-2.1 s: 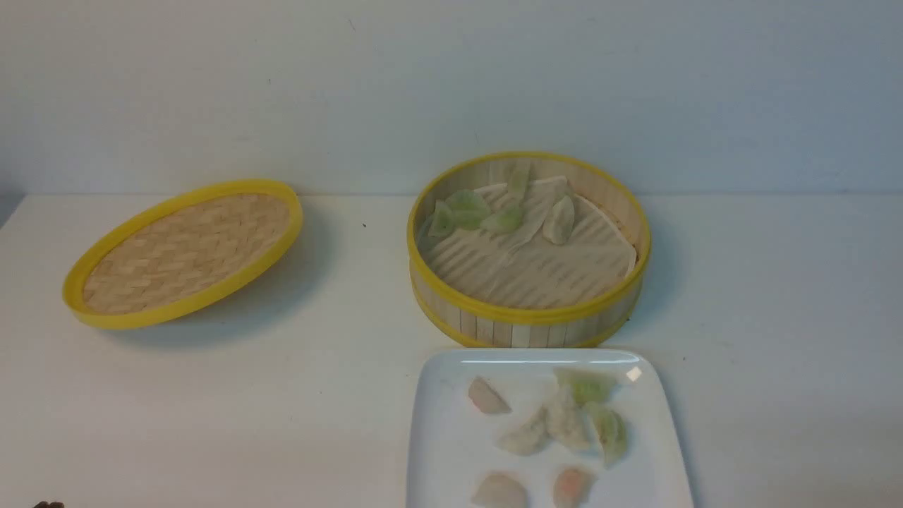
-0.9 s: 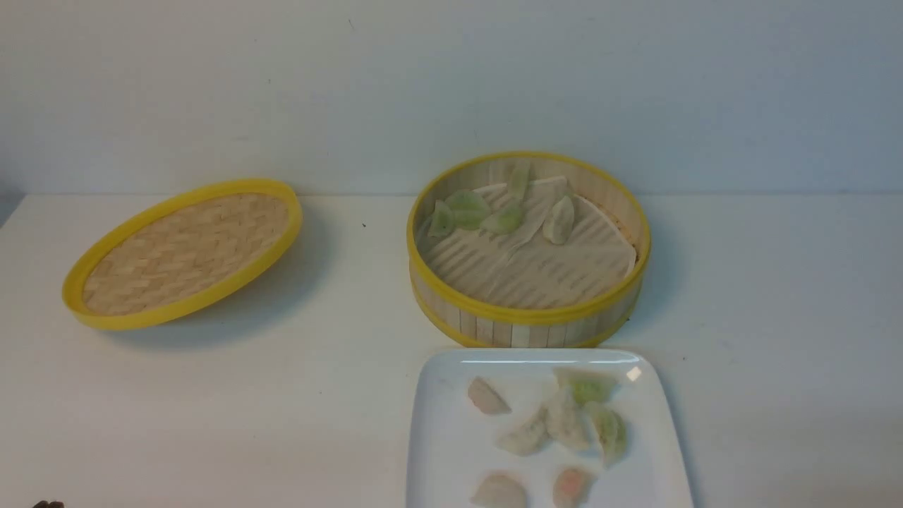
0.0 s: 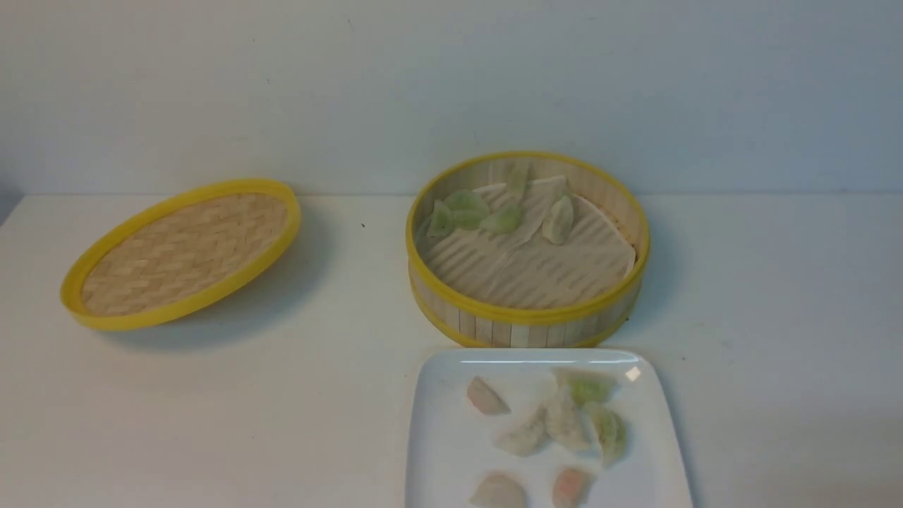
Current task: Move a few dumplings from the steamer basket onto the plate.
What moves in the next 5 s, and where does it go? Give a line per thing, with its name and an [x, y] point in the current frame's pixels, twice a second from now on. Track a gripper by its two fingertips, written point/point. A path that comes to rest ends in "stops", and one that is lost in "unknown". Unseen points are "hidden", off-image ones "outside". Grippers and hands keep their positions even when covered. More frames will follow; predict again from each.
robot's left gripper: outside [136, 337]/[136, 337] [270, 242]/[270, 242] [366, 208]/[366, 208] [433, 183]/[439, 186] [433, 209]/[455, 222] [432, 216]/[452, 232] [426, 215]/[440, 227] [448, 229]/[448, 229] [434, 200]/[442, 206] [426, 208]/[454, 228]

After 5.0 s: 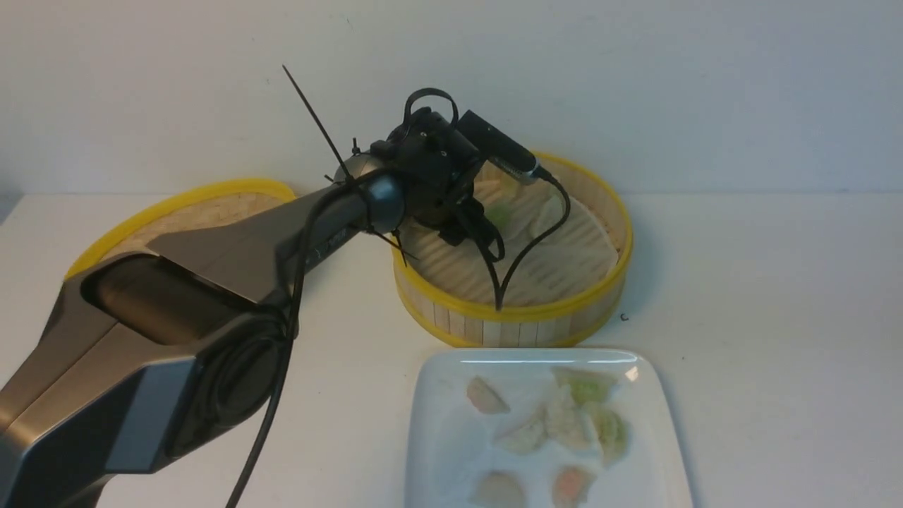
green dumpling: hidden hidden [423, 200] [408, 180] [424, 262] [467, 422] [462, 446] stops
white dumpling: [546, 220] [549, 220] [549, 220] [549, 220] [549, 220] [549, 220] [549, 220] [549, 220] [549, 220] [546, 224] [560, 126]
robot's left gripper: [426, 208]/[454, 228] [434, 229]/[448, 233] [428, 227]/[440, 231] [396, 182]/[408, 186] [435, 297]/[449, 304] [494, 461]/[506, 471] [459, 416]/[498, 447] [356, 253]/[356, 253] [69, 264]/[69, 264] outside outside
robot's right gripper: outside outside outside outside [861, 306]/[861, 306] [833, 297]/[833, 297] [824, 248]/[824, 248] [649, 191]/[652, 190] [552, 194]/[589, 191] [533, 224]/[558, 222] [546, 113]/[571, 109]

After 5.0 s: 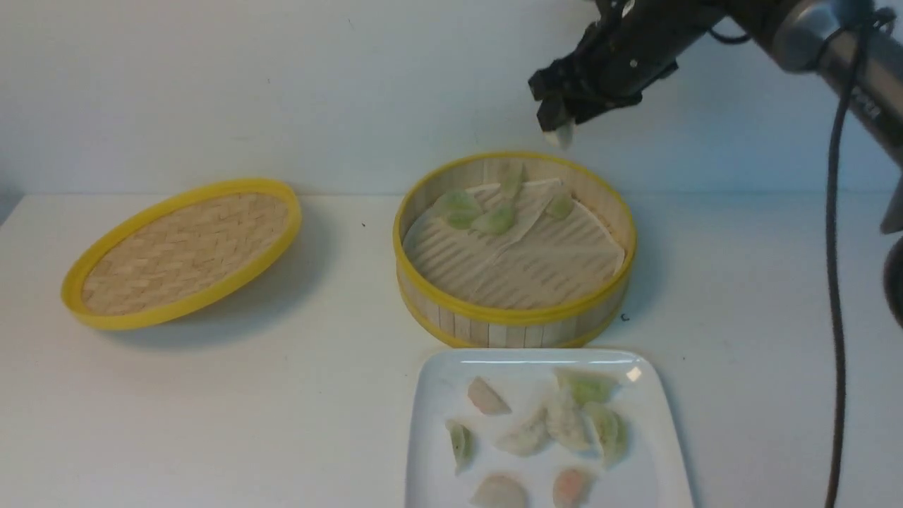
white dumpling: [560, 126] [641, 260] [637, 447] [637, 484] stops
green dumpling: [560, 203] [560, 203] [560, 203] [560, 203] [560, 203] [560, 203] [562, 200] [567, 190] [567, 172] [569, 194] [570, 216]
green dumpling: [459, 209] [459, 209] [459, 209] [459, 209] [459, 209] [459, 209] [463, 208] [475, 206] [495, 198] stops
green dumpling: [494, 220] [494, 220] [494, 220] [494, 220] [494, 220] [494, 220] [497, 220] [507, 218] stops
pale green dumpling: [511, 179] [511, 179] [511, 179] [511, 179] [511, 179] [511, 179] [514, 179] [524, 178] [526, 189] stops
robot's right gripper: [546, 113]/[571, 109] [625, 250]/[654, 245] [630, 491]/[657, 478] [615, 472]/[658, 453] [587, 203]/[638, 199] [531, 187]/[573, 187] [533, 203]/[572, 204] [555, 206]/[574, 205] [556, 175]/[575, 174] [546, 199]/[573, 196] [549, 214]/[579, 211]

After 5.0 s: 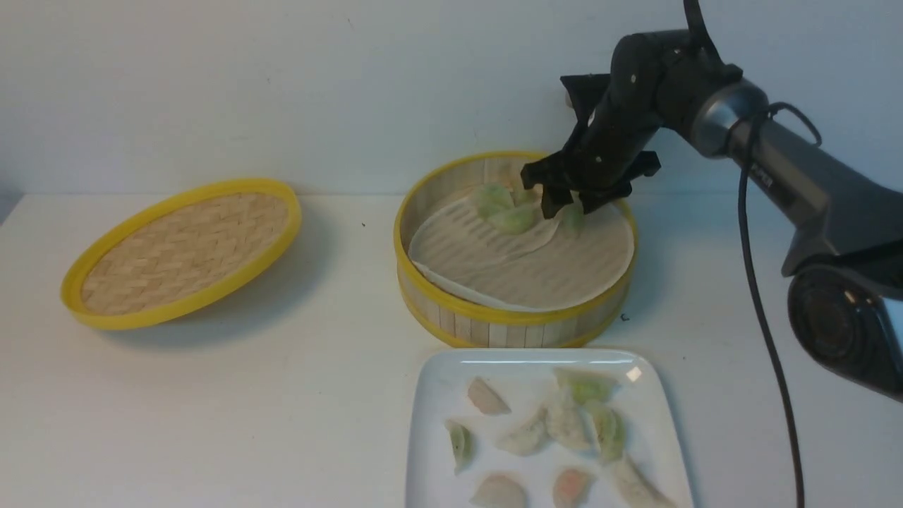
green dumpling: [570, 214] [568, 219] [560, 200] [571, 211] [599, 222] [606, 223] [612, 224] [614, 207] [621, 234] [613, 377] [608, 497]
bamboo steamer basket: [515, 248] [515, 248] [515, 248] [515, 248] [518, 248] [528, 248] [538, 247] stops
white mesh steamer liner: [521, 248] [519, 248] [519, 244] [519, 246] [522, 248] [531, 248] [539, 247] stops
green dumpling: [492, 200] [492, 200] [492, 199] [492, 200] [495, 200] [502, 200] [509, 199] stops
robot's right gripper: [547, 211]/[579, 208] [556, 205]/[573, 203] [544, 189]/[561, 188] [537, 200]/[564, 199] [568, 185]/[596, 181] [580, 235]/[607, 225] [583, 244]/[622, 225] [600, 223]/[614, 217] [589, 175]/[606, 172] outside [588, 498]/[630, 474]

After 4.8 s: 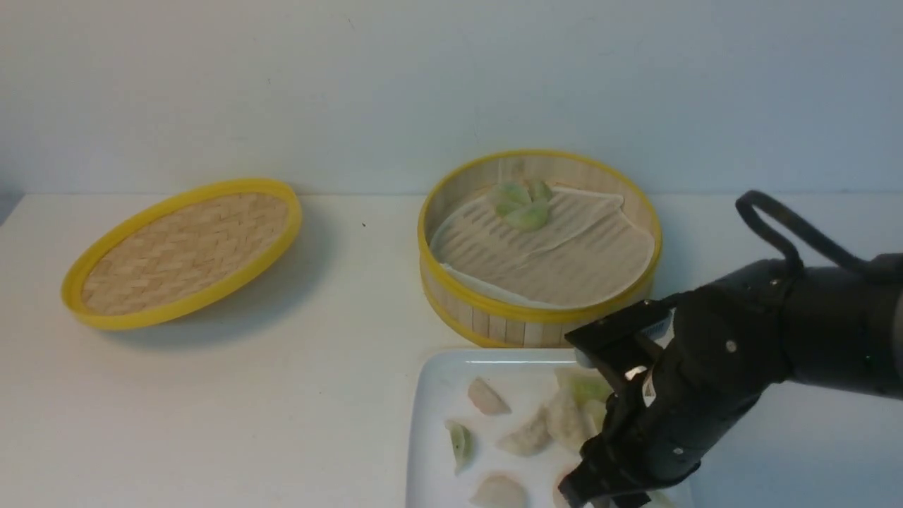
robot's left gripper: outside outside outside outside outside outside [22, 264]/[22, 264] [24, 490]/[24, 490] outside stops
robot's right gripper: [600, 499]/[626, 484] [602, 400]/[637, 378] outside outside outside outside outside outside outside outside outside

